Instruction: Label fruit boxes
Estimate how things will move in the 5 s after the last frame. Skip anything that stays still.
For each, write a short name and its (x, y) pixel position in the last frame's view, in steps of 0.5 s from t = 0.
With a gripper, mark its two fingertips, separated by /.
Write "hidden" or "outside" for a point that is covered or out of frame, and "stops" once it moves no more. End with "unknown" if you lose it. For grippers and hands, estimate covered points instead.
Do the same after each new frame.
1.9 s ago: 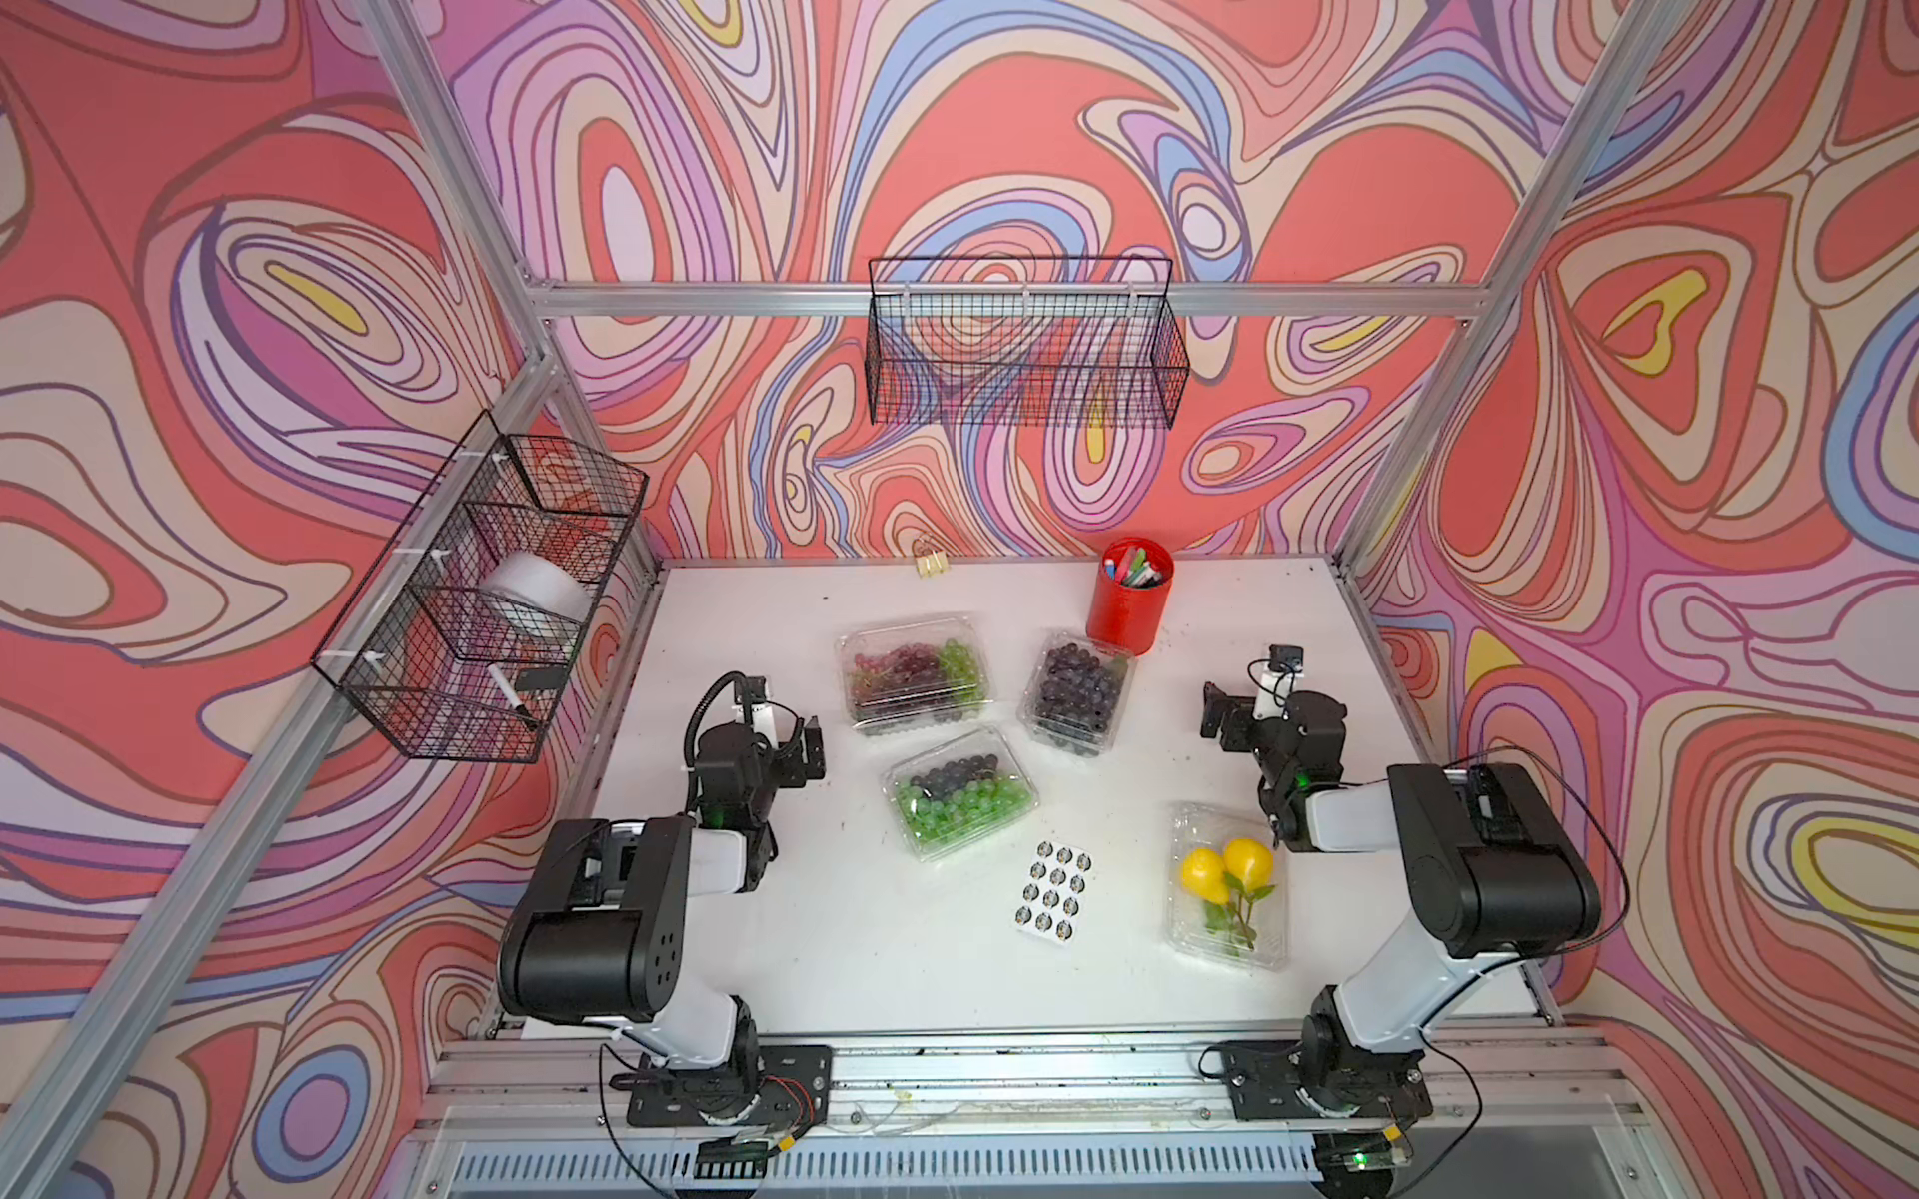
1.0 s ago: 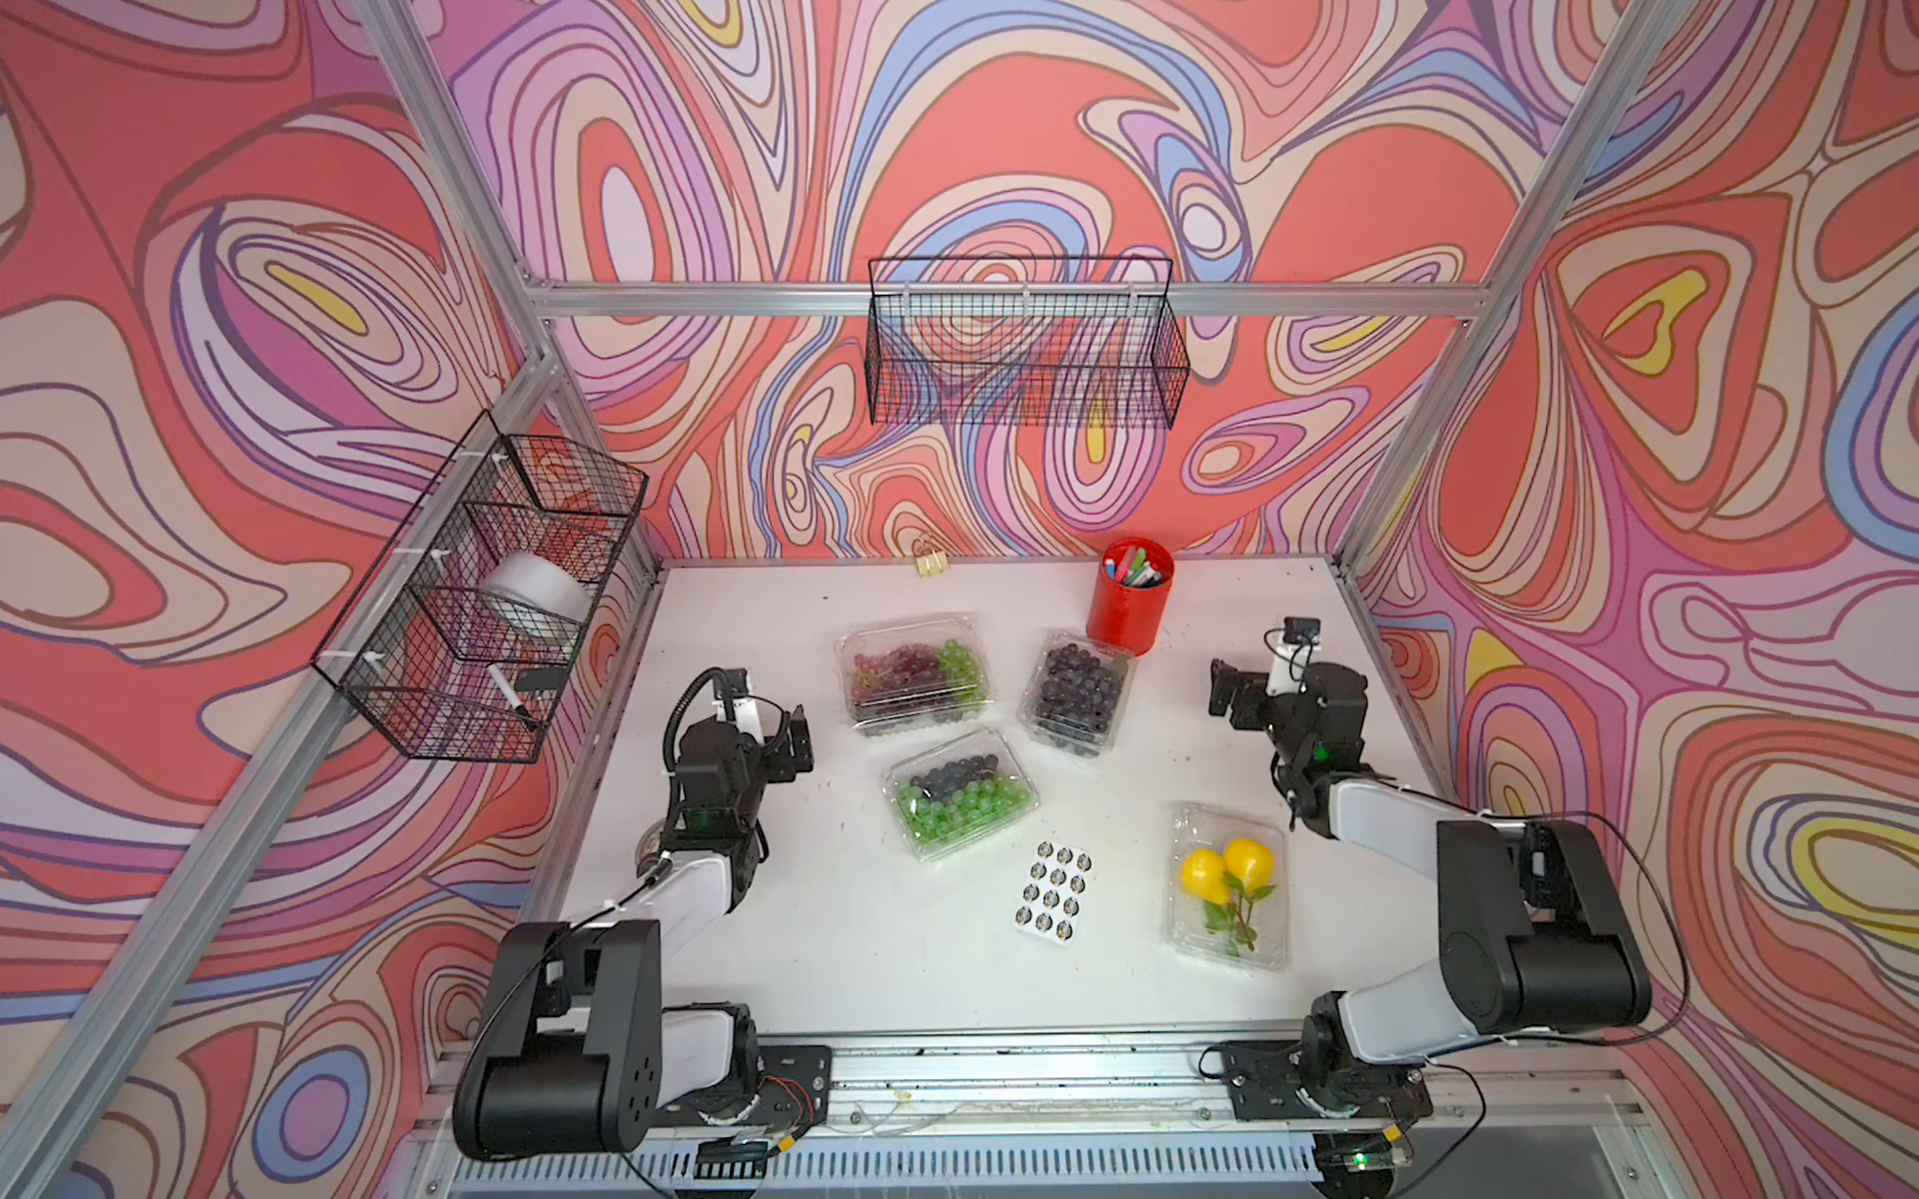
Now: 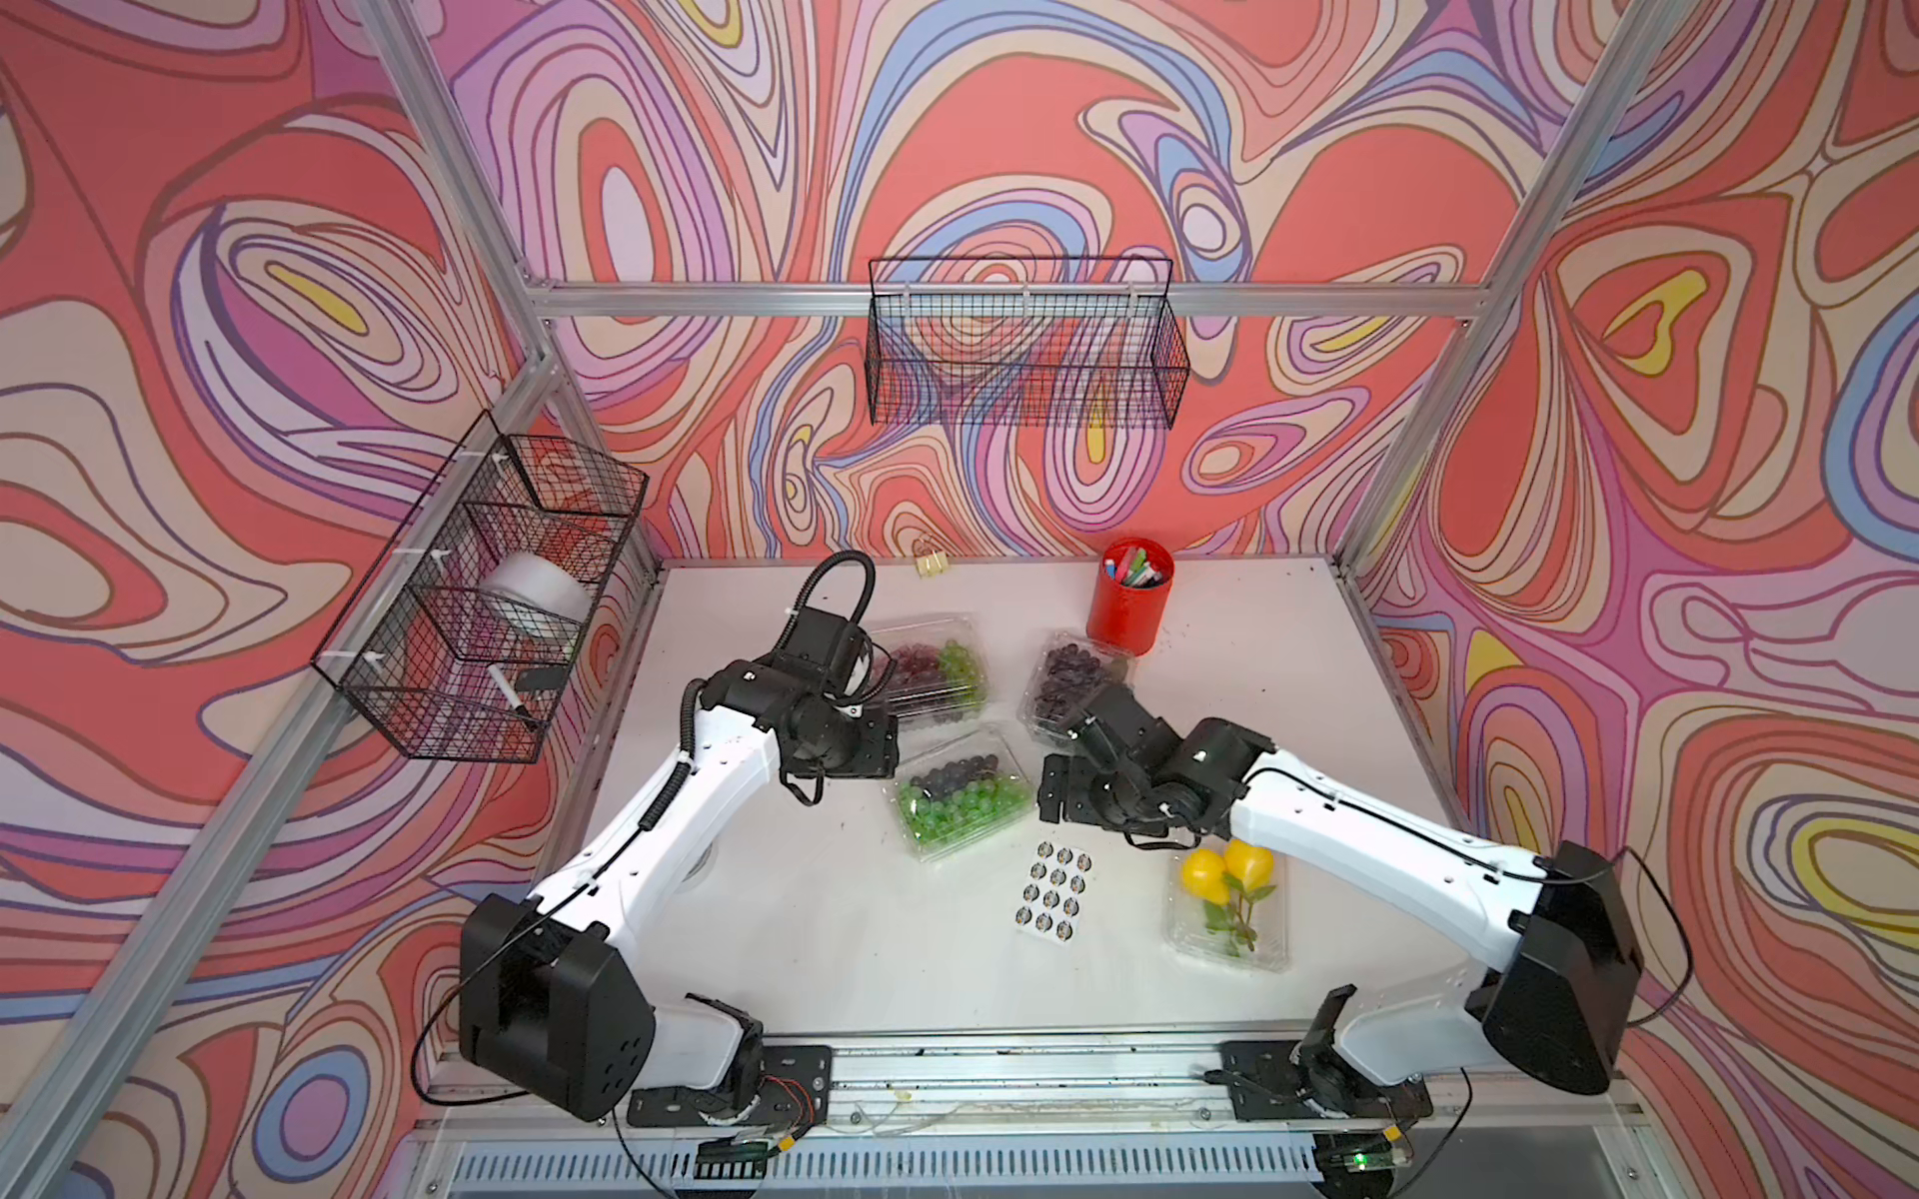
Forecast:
white sheet of round stickers: (1052, 890) (1052, 890) (1052, 890) (1056, 892) (1059, 890) (1059, 873) (1059, 855) (1042, 838) (1021, 823) stops
robot's left gripper: (844, 758)/(894, 758) (854, 791)/(903, 784) (852, 798)/(901, 790) (851, 803)/(900, 795) (853, 800)/(898, 792) (859, 785)/(896, 782) (899, 774)/(925, 782) (955, 788)/(964, 805) (983, 801)/(988, 822) (998, 805)/(1000, 818) (1002, 810)/(1002, 810)
robot's right gripper: (1043, 795)/(1114, 807) (1030, 867)/(1101, 879) (1026, 889)/(1094, 894) (1042, 888)/(1082, 891) (1057, 889)/(1079, 890) (1057, 876)/(1075, 876) (1060, 858)/(1074, 856) (1048, 836)/(1062, 831) (1023, 821)/(1034, 812) (1010, 815)/(1020, 805) (1008, 817)/(1018, 805)

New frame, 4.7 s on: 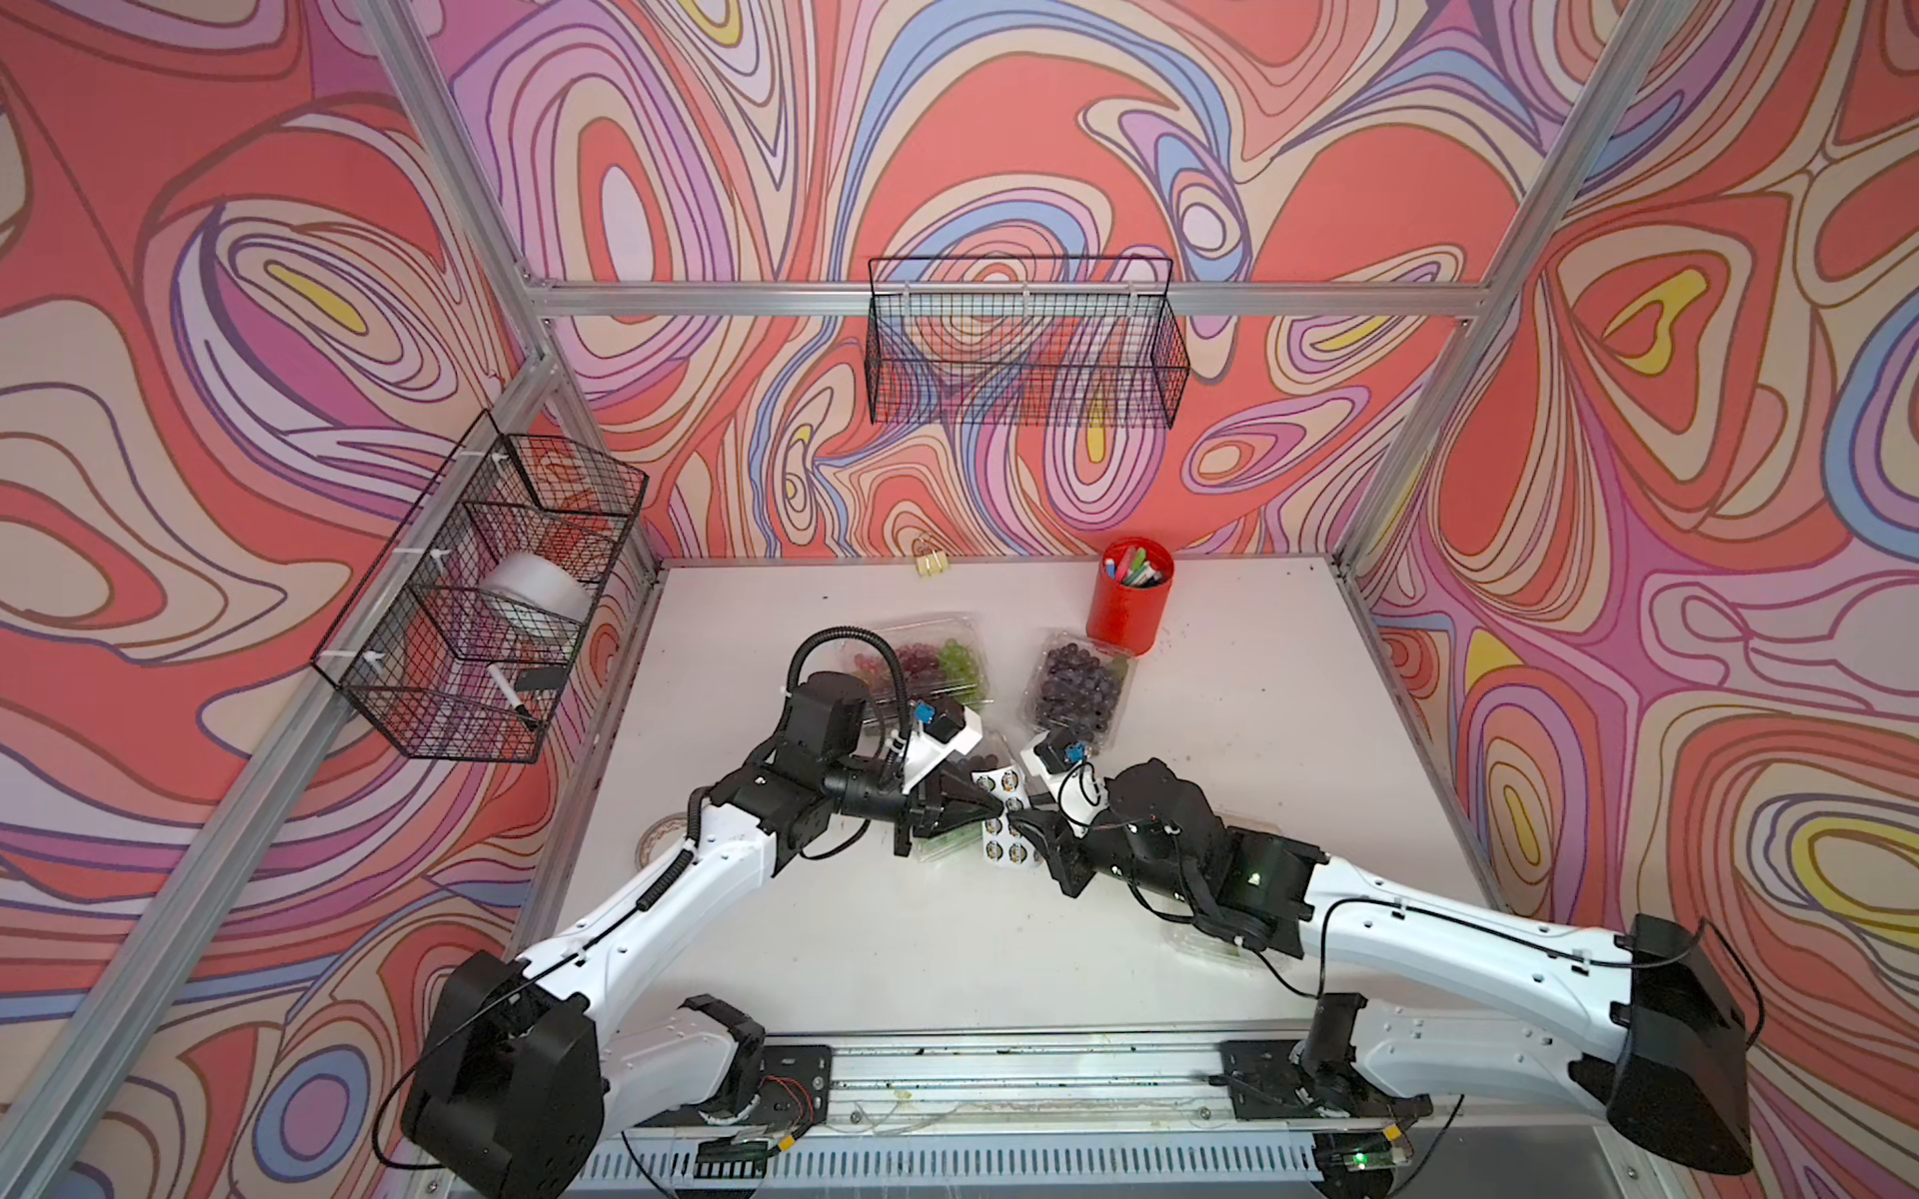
robot's right gripper: (1009, 817)/(1019, 806) (1009, 816)/(1019, 805) (1036, 805)/(1044, 795) (1025, 818)/(1030, 807) (1007, 816)/(1013, 803) (1031, 819)/(1051, 770) (1018, 807)/(1023, 758) (1054, 799)/(1057, 752) (1034, 793)/(1034, 751) stops

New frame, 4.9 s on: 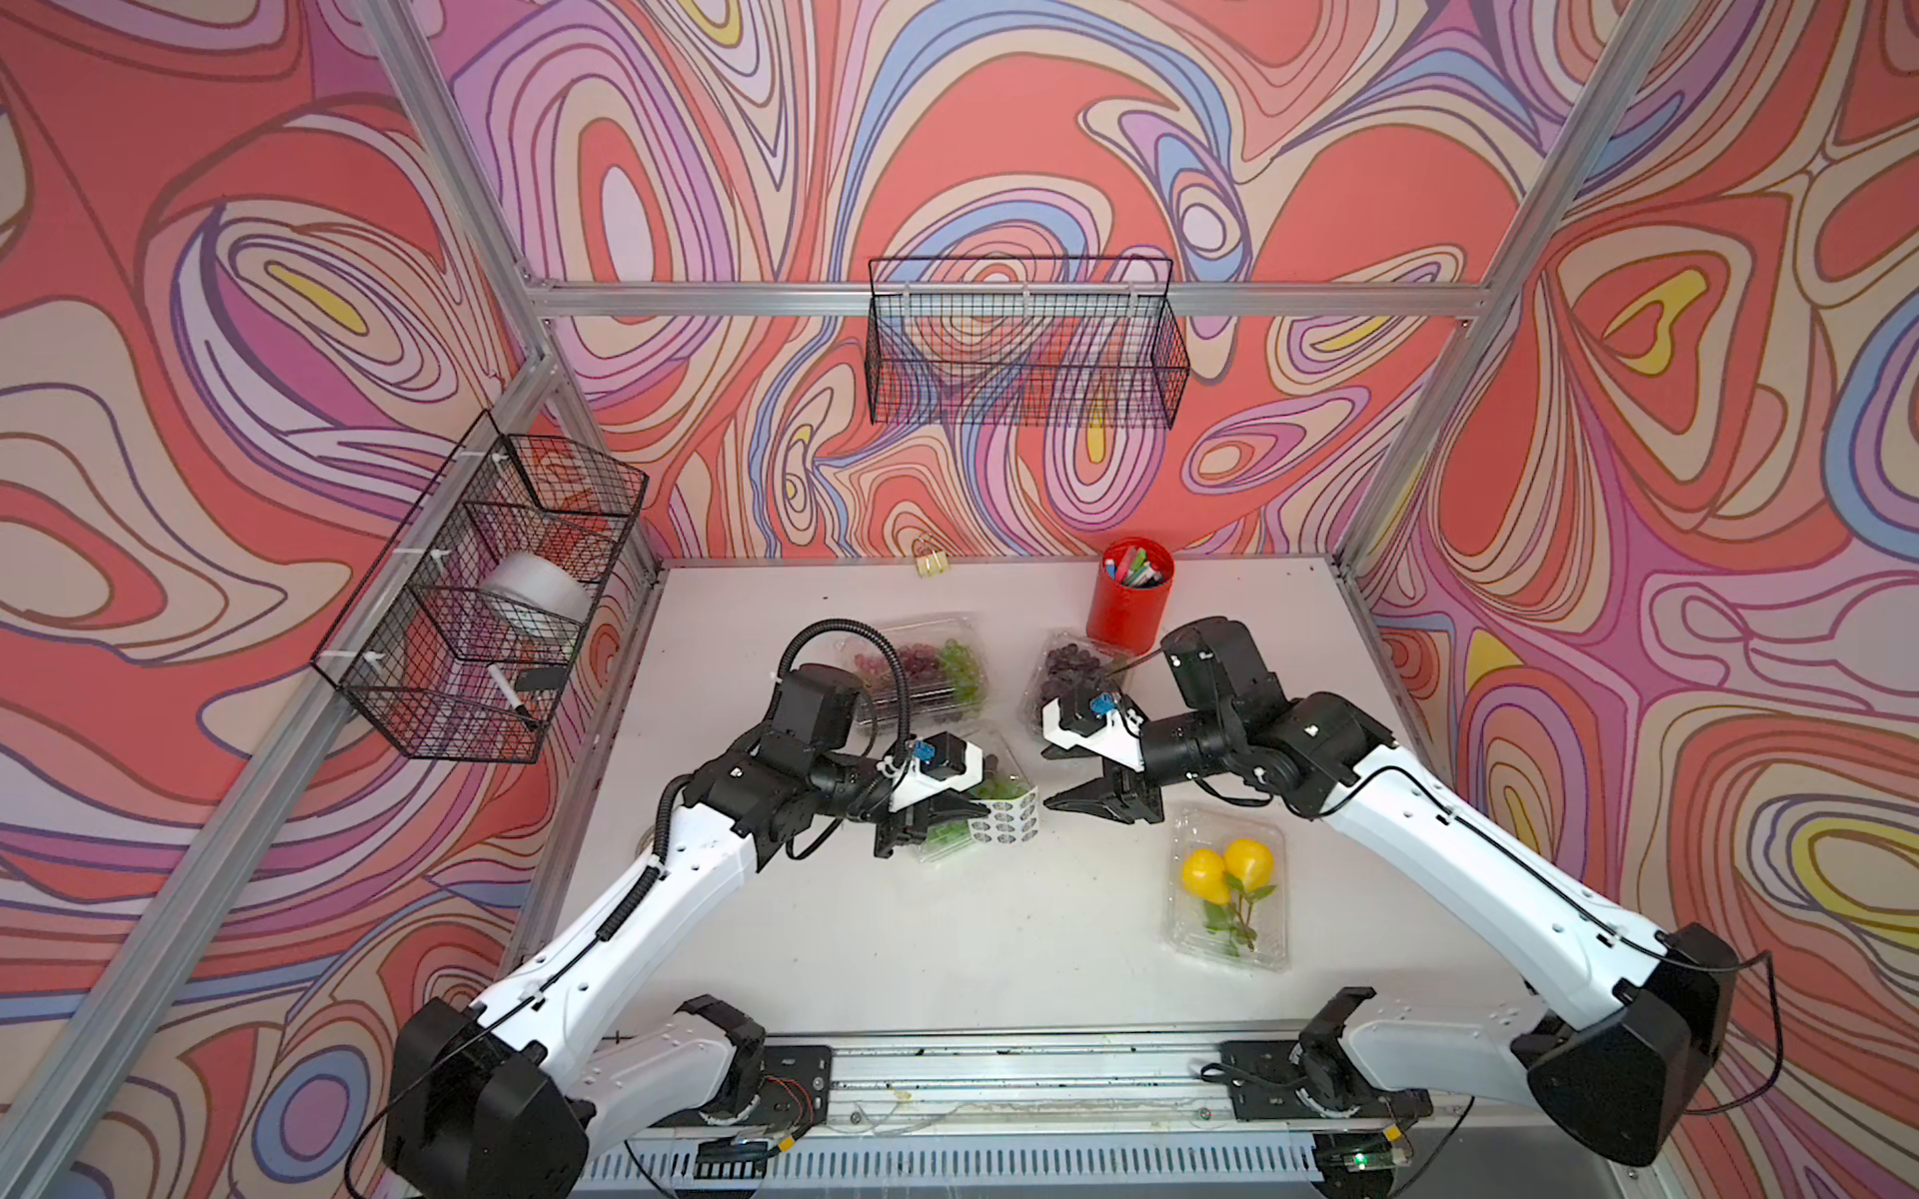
robot's left gripper: (986, 811)/(986, 811) (989, 810)/(989, 810) (991, 806)/(991, 806) (997, 804)/(997, 804) (1004, 808)/(1004, 808) (1006, 804)/(1006, 804) (1003, 786)/(1003, 786) stops
robot's right gripper: (1047, 802)/(1046, 758) (1032, 804)/(1029, 773) (1027, 800)/(1025, 788) (1029, 806)/(1029, 805) (1025, 802)/(1025, 801) (1022, 794)/(1021, 792) (1061, 771)/(1068, 744) (1050, 776)/(1054, 755) (1030, 772)/(1032, 755) stops

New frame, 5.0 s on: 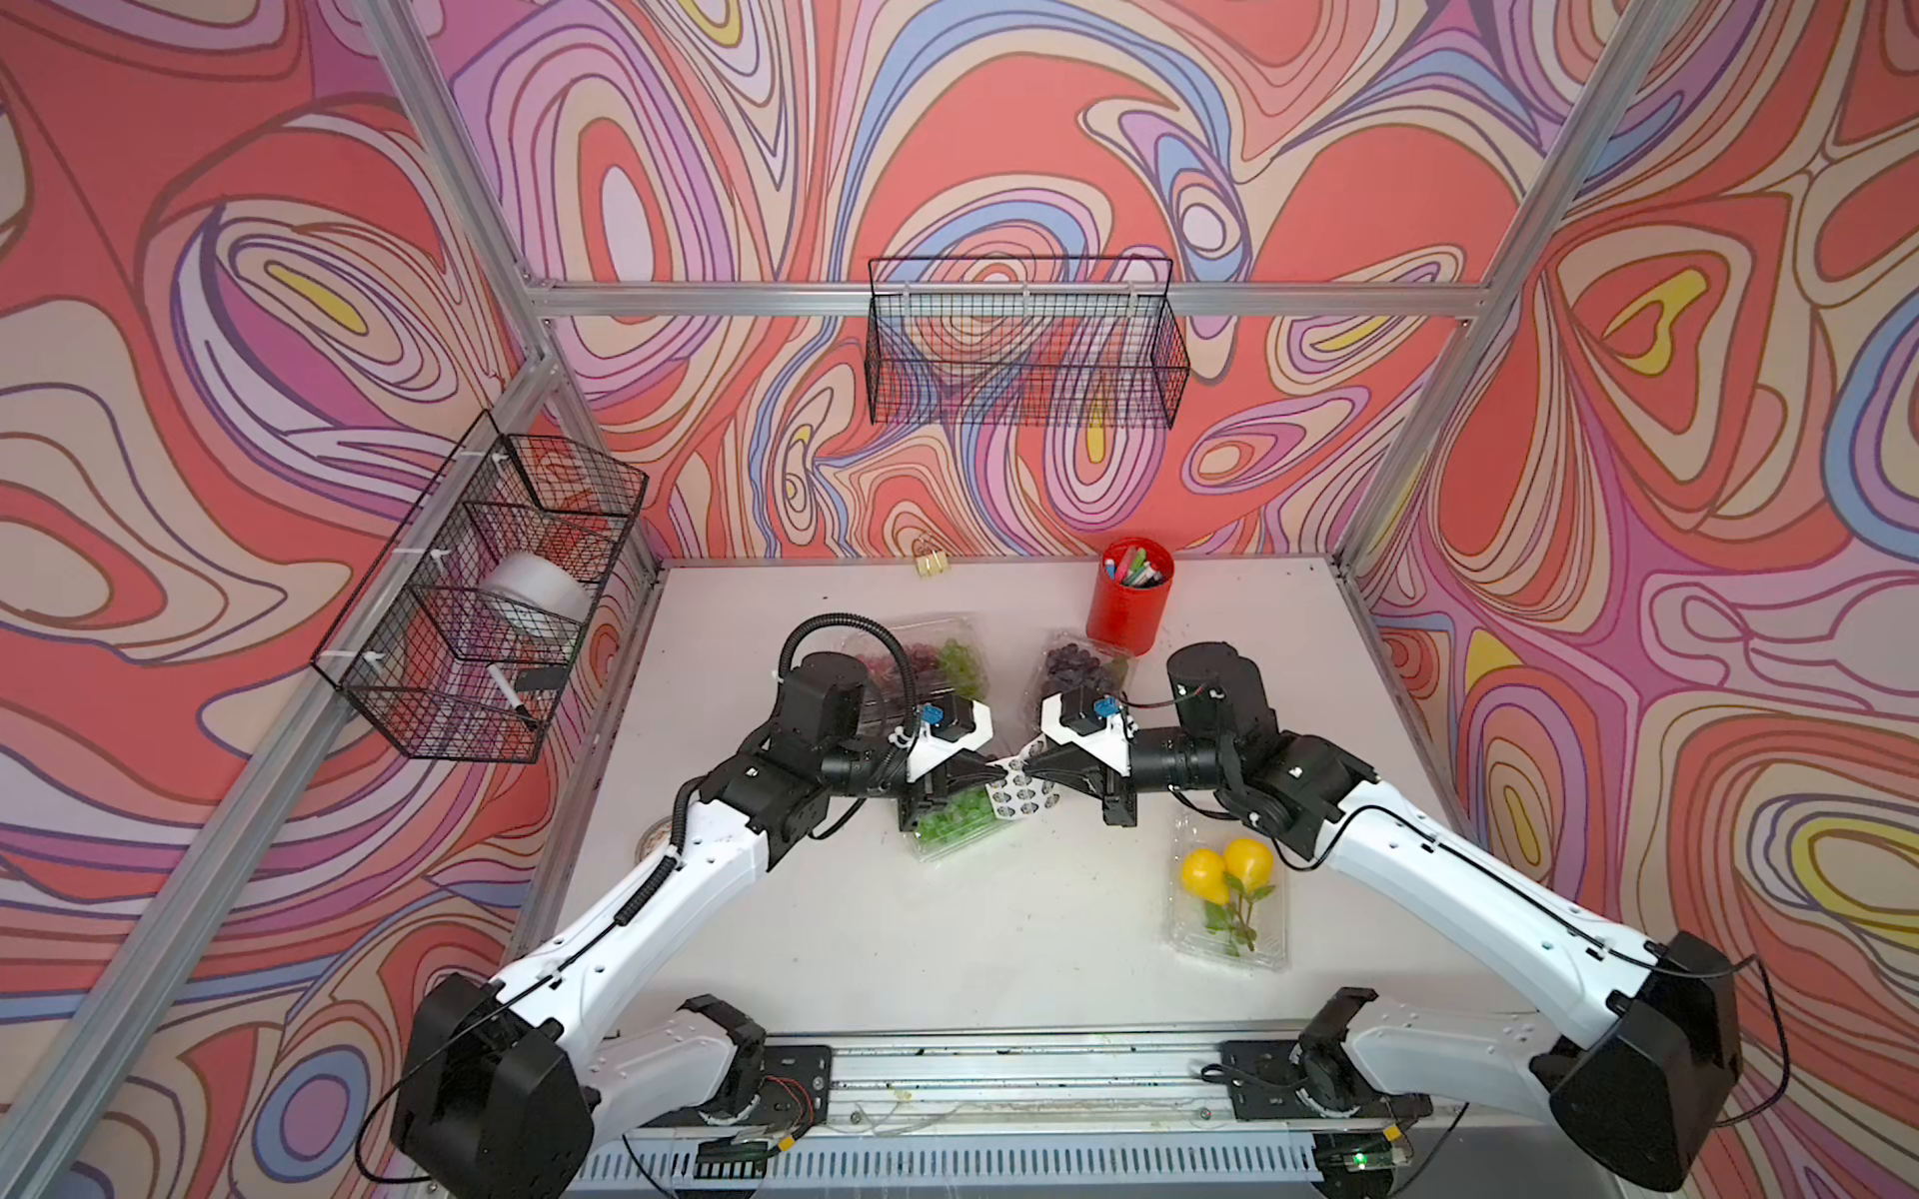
white sheet of round stickers: (1019, 788) (1023, 788) (1026, 788) (1024, 788) (1015, 788) (983, 757) (962, 732) stops
robot's left gripper: (1004, 773)/(1004, 773) (1007, 770)/(1007, 770) (1007, 769)/(1007, 769) (1007, 770)/(1007, 770) (1006, 767)/(1006, 767) (970, 735)/(970, 735) (949, 713)/(949, 713) stops
robot's right gripper: (1025, 769)/(1025, 769) (1027, 770)/(1027, 770) (1026, 775)/(1026, 775) (1025, 778)/(1025, 778) (1024, 786)/(1024, 786) (1031, 748)/(1031, 747) (1047, 690)/(1048, 690) (1058, 695)/(1058, 695) (1066, 700)/(1072, 700) stops

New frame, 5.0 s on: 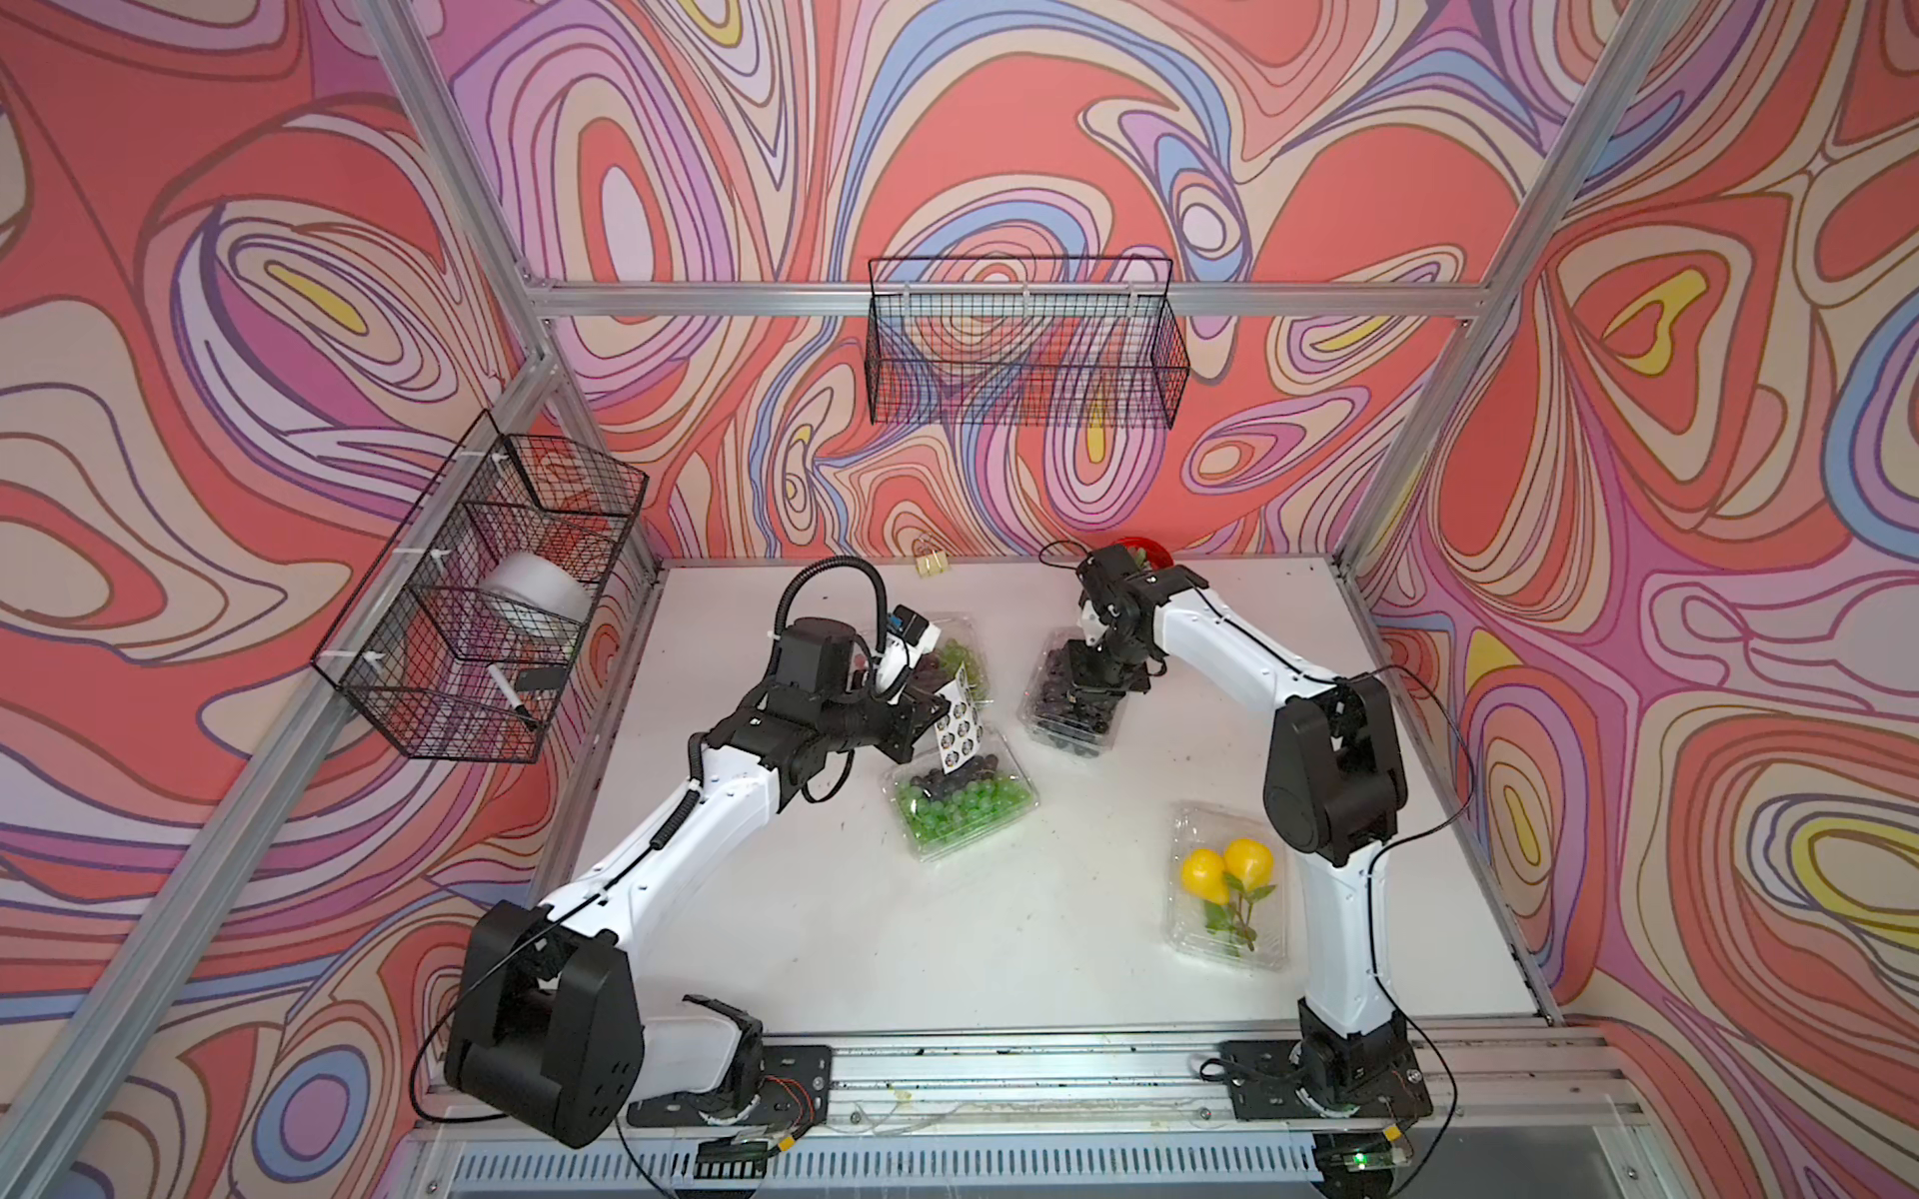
white sheet of round stickers: (954, 725) (954, 725) (954, 725) (954, 723) (958, 721) (982, 724) (1008, 731) stops
robot's left gripper: (946, 705)/(946, 705) (945, 706)/(945, 706) (944, 707)/(944, 707) (944, 706)/(944, 706) (945, 702)/(945, 702) (967, 704)/(967, 704) (987, 723)/(987, 723) stops
robot's right gripper: (1080, 698)/(1084, 698) (1081, 697)/(1093, 696) (1090, 686)/(1097, 685) (1076, 688)/(1076, 688) (1071, 692)/(1076, 692) (1073, 652)/(1085, 650) (1045, 702)/(1054, 675) (1032, 718)/(1034, 689) (1031, 723)/(1031, 723) stops

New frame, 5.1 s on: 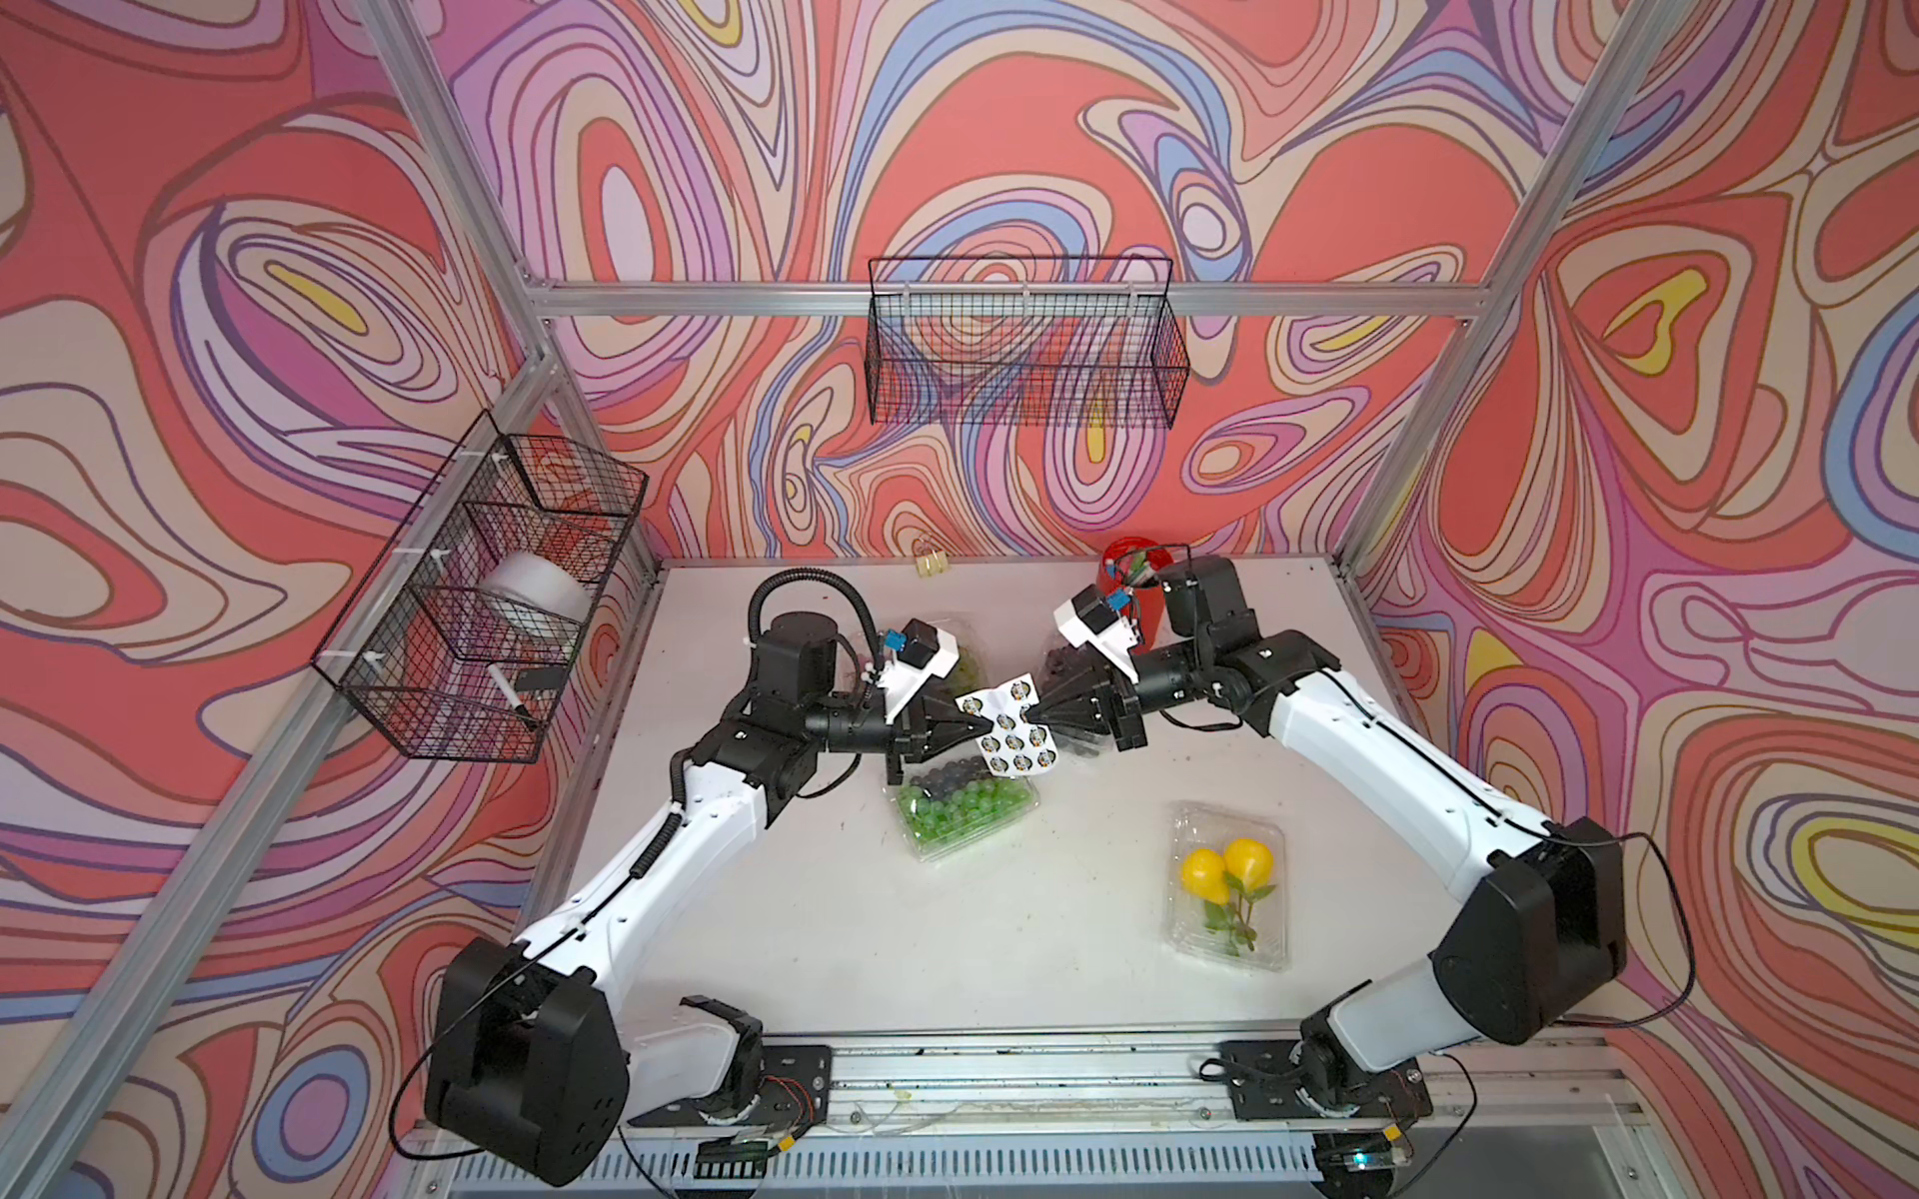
robot's right gripper: (1027, 716)/(1027, 716) (1018, 716)/(1018, 716) (1014, 710)/(1014, 710) (1038, 715)/(1041, 697) (1048, 721)/(1052, 697) (1020, 724)/(1024, 698) (1016, 722)/(1017, 709) (1015, 714)/(1015, 714) (1015, 708)/(1015, 708) (1020, 717)/(1020, 717) (1089, 752)/(1089, 752)

